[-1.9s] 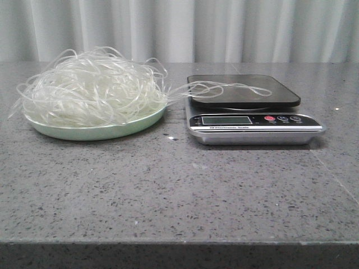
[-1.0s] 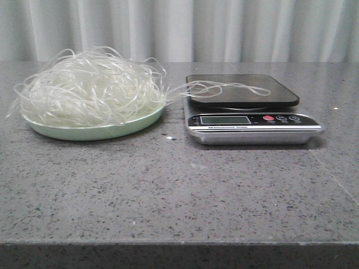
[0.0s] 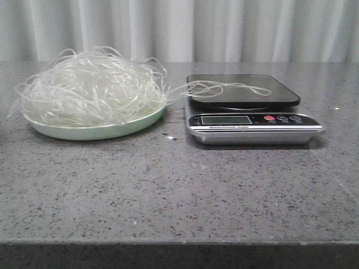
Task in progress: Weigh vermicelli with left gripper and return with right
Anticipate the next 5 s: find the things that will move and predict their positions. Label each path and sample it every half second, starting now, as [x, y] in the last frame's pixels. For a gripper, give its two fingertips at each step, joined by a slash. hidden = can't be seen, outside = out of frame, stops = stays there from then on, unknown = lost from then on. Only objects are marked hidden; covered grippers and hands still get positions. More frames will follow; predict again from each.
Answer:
white vermicelli bundle: [94, 91] [94, 91] [94, 92] [95, 93] [98, 79] [128, 27] [197, 18] [240, 46] [245, 65] [244, 66] [242, 67]
left gripper: outside [2, 9]/[21, 16] [66, 75]/[108, 77] [75, 100]/[92, 99] [84, 52]/[100, 54] outside outside outside [231, 41]/[248, 46] [224, 43]/[246, 48] [209, 34]/[249, 36]

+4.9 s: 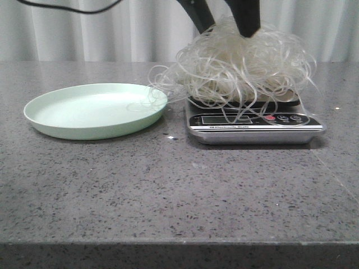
white vermicelli bundle: [242, 67] [242, 68] [243, 68] [243, 68] [243, 68] [243, 68] [243, 68] [243, 68] [243, 71] [243, 75] [241, 70]
right gripper: outside outside outside outside outside outside outside outside outside [216, 96]/[241, 81] [222, 72]/[237, 64]

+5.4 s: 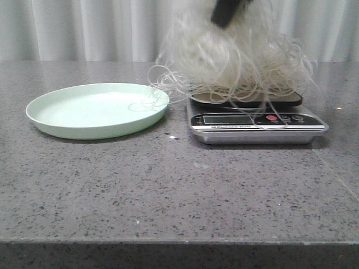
white vermicelli bundle: [236, 56] [186, 24] [142, 26] [101, 52] [97, 69] [101, 81] [99, 84] [95, 87] [90, 90] stops
right gripper: [219, 26]/[234, 19] outside outside outside outside [108, 63]/[126, 58] [103, 63]/[133, 58] outside outside outside [291, 11]/[306, 11]

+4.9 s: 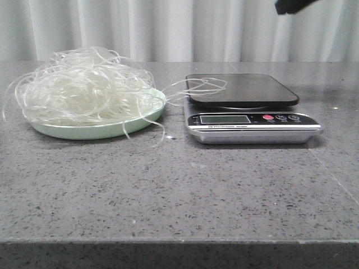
right gripper: [279, 12]/[293, 12] [319, 10]/[334, 8] outside outside outside outside outside outside outside outside outside

